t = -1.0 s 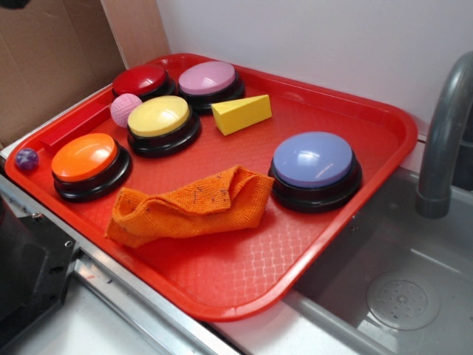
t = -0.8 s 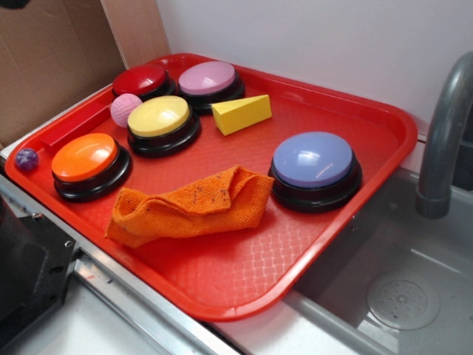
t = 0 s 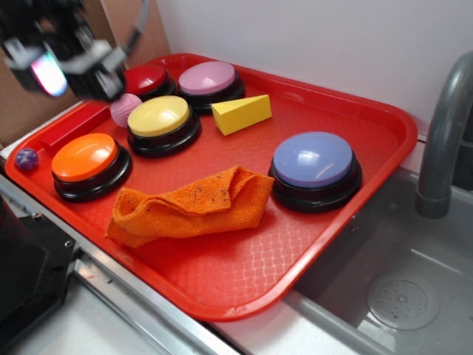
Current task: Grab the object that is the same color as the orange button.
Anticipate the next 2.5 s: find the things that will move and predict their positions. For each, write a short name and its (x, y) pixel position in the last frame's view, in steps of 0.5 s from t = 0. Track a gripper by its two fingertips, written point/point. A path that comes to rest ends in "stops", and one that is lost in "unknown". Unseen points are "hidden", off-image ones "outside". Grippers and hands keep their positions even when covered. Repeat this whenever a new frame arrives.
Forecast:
orange cloth: (191, 209) (191, 209) (194, 217) (182, 180) (170, 143) (160, 114)
robot's right gripper: (66, 90)/(110, 95) (114, 173)/(163, 179) (151, 231)/(198, 237) (163, 235)/(199, 240) (153, 224)/(176, 229) (128, 103)/(149, 107)

